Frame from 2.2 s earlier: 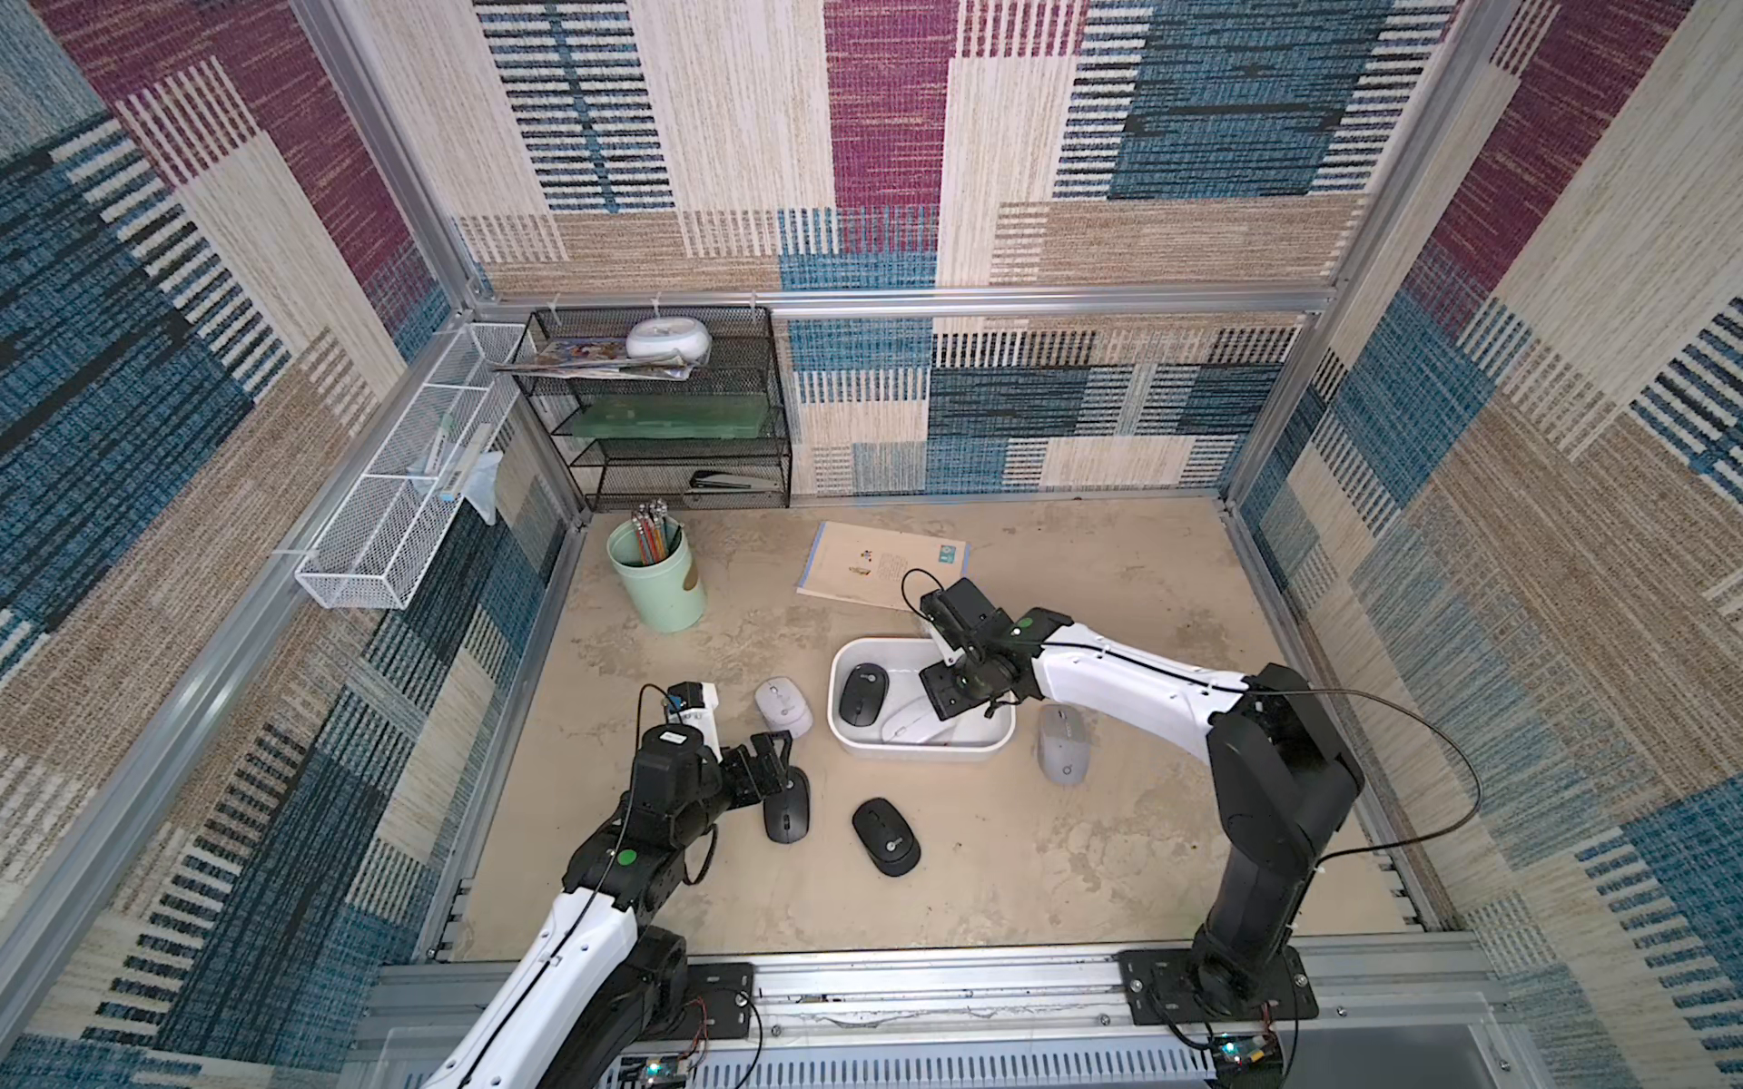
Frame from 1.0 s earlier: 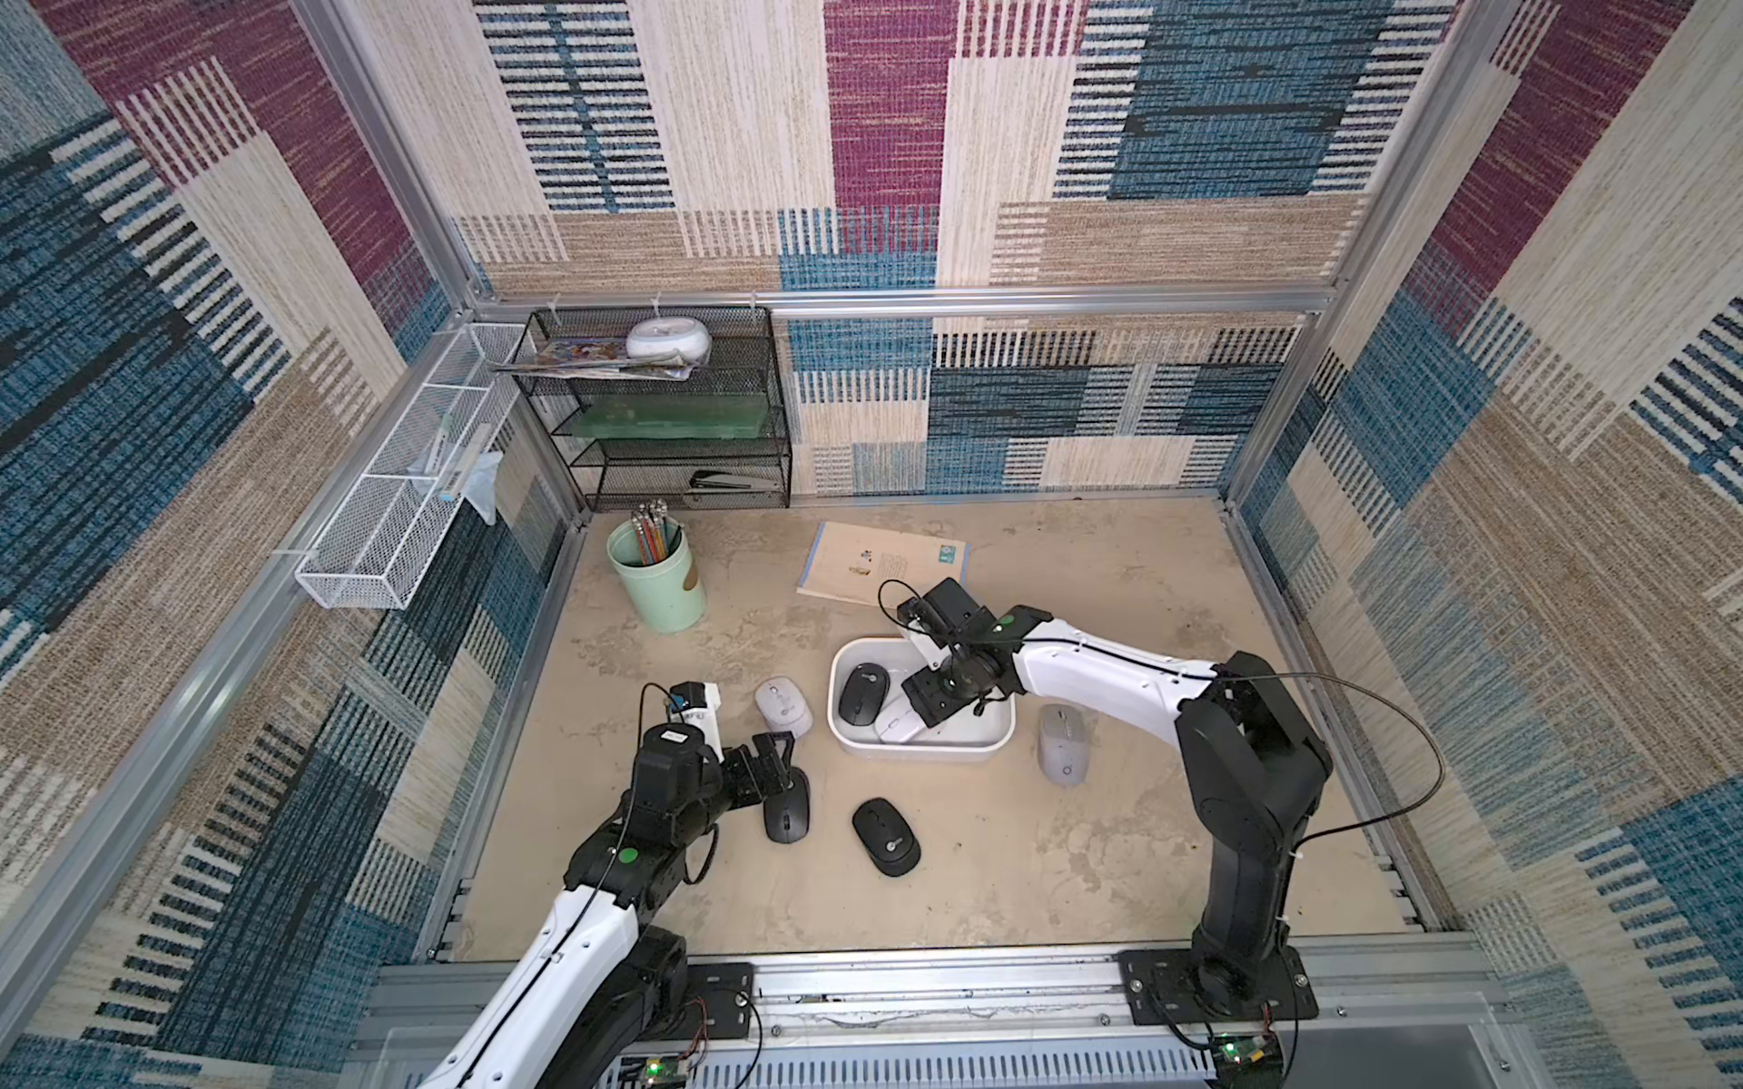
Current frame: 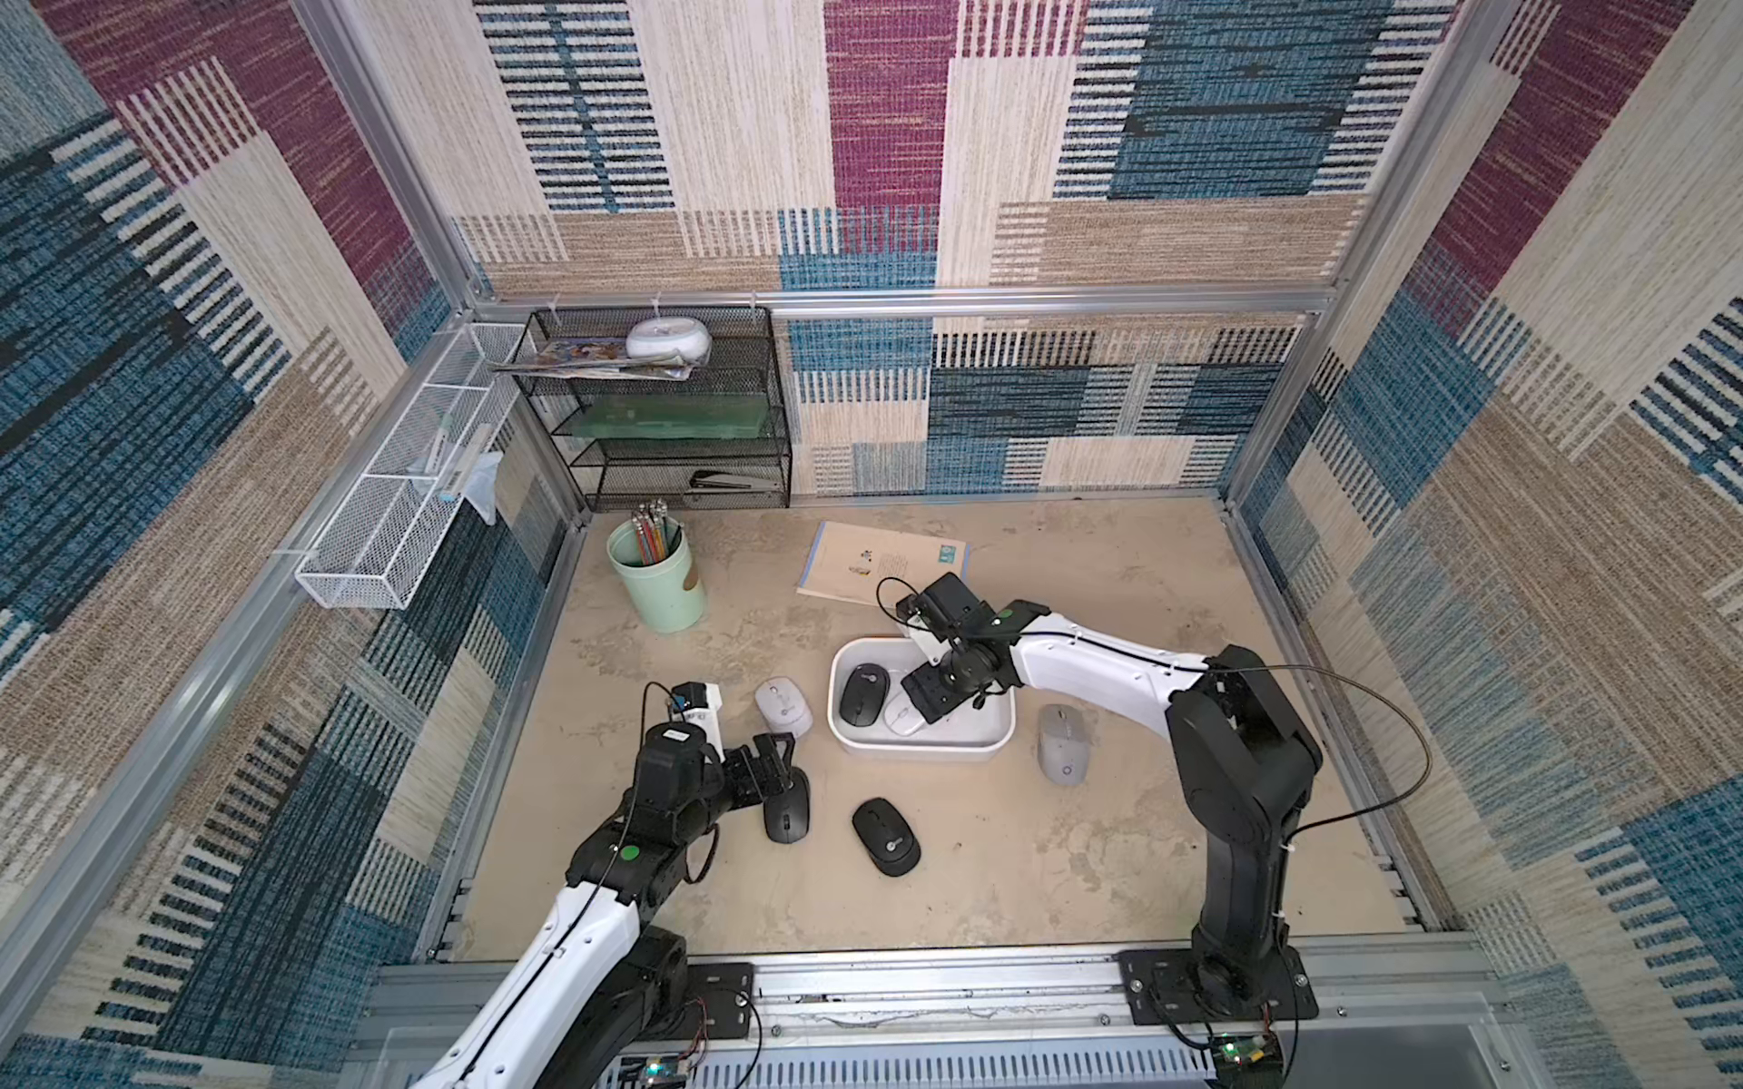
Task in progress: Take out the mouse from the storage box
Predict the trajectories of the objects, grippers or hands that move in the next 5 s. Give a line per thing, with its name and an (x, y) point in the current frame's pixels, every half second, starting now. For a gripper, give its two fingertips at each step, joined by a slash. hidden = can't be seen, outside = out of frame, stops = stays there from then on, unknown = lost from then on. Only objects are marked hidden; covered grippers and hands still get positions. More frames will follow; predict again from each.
white computer mouse: (910, 711) (908, 709) (906, 708) (904, 708) (910, 707) (920, 705) (927, 701) (967, 654) (1024, 620) (1051, 644) (1051, 653)
robot's right gripper: (915, 703)/(958, 671) (923, 722)/(946, 671) (914, 725)/(923, 672) (912, 733)/(918, 683) (922, 728)/(932, 687) (928, 729)/(942, 689) (931, 725)/(945, 691) (945, 663)/(968, 632) (1023, 617)/(1058, 605) (1033, 638)/(1069, 634) (1032, 641)/(1075, 637)

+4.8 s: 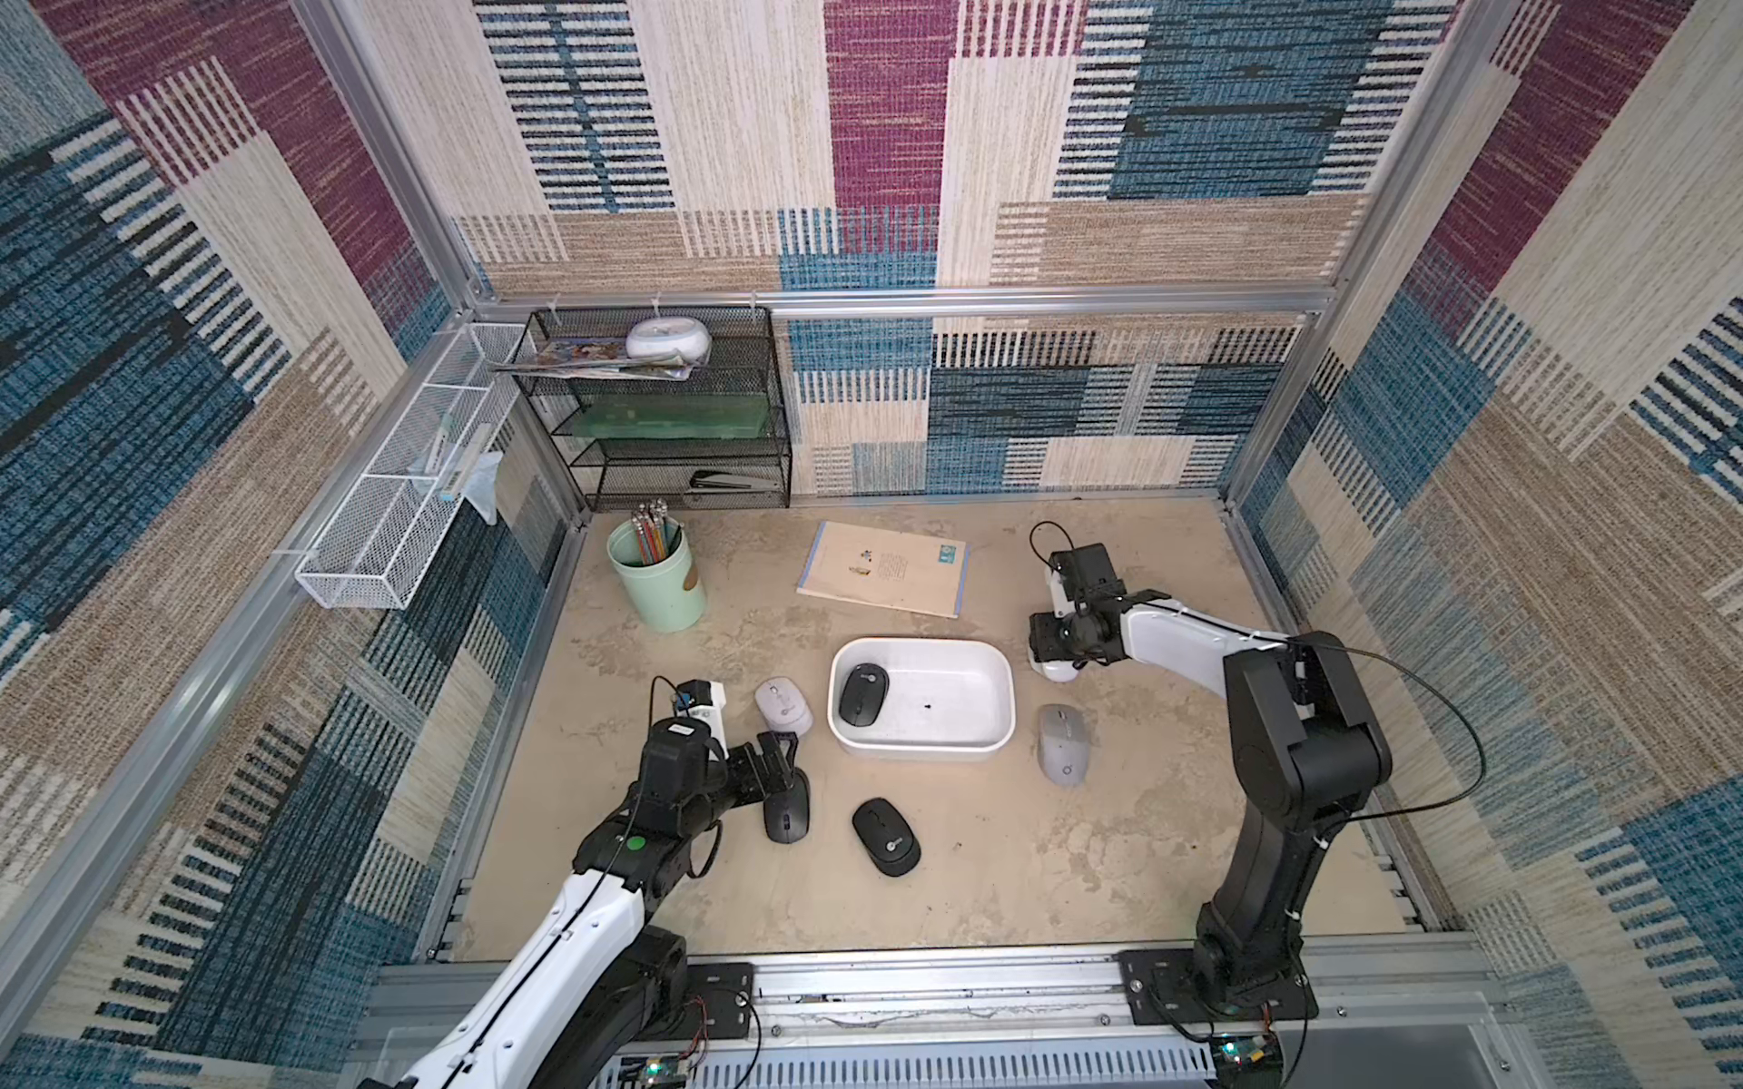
robot's left gripper: (738, 754)/(794, 738) (753, 738)/(809, 722) (840, 695)/(904, 694) (859, 692)/(924, 700) (850, 700)/(914, 710) (870, 701)/(932, 715) (875, 688)/(937, 706) (876, 695)/(932, 711) (886, 697)/(926, 707) (885, 693)/(926, 703) (904, 707)/(948, 722)
robot's right gripper: (1033, 642)/(1070, 639) (1038, 632)/(1087, 627) (1053, 649)/(1103, 643) (1061, 653)/(1111, 648) (1072, 657)/(1123, 657) (1068, 659)/(1117, 658) (1067, 658)/(1116, 657) (1065, 659)/(1114, 658) (1064, 659)/(1113, 658) (1067, 657)/(1116, 656) (1080, 652)/(1131, 654)

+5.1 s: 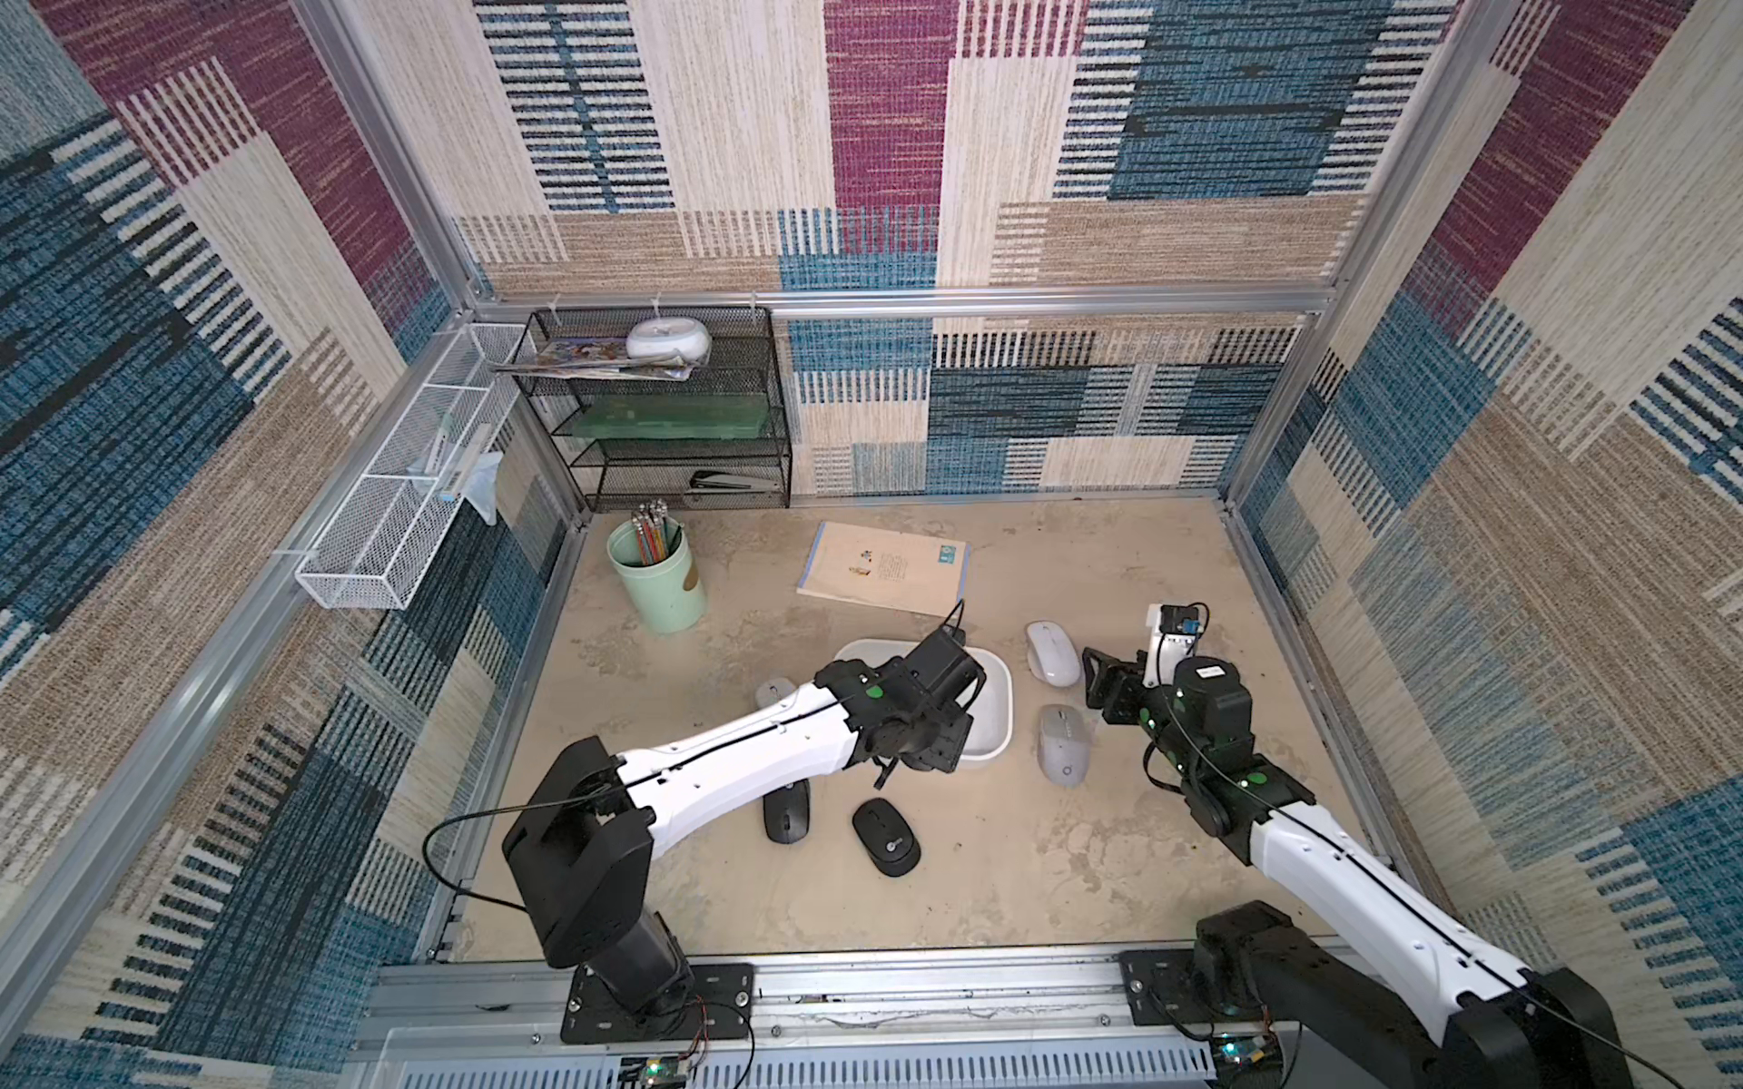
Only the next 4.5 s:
robot's left gripper: (913, 721)/(957, 740) (969, 807)/(1007, 844) (983, 831)/(1016, 870) (973, 813)/(1020, 867) (916, 741)/(981, 790) (811, 684)/(889, 710) (677, 649)/(754, 637) (630, 660)/(704, 644) (639, 670)/(709, 660) (643, 664)/(713, 653)
robot's right gripper: (1086, 651)/(1138, 654) (1099, 650)/(1152, 657) (1102, 650)/(1156, 657) (1102, 650)/(1156, 657) (1103, 650)/(1157, 658) (1102, 653)/(1171, 662) (1101, 660)/(1170, 664) (1101, 662)/(1172, 662) (1112, 621)/(1190, 620) (1119, 668)/(1193, 666)

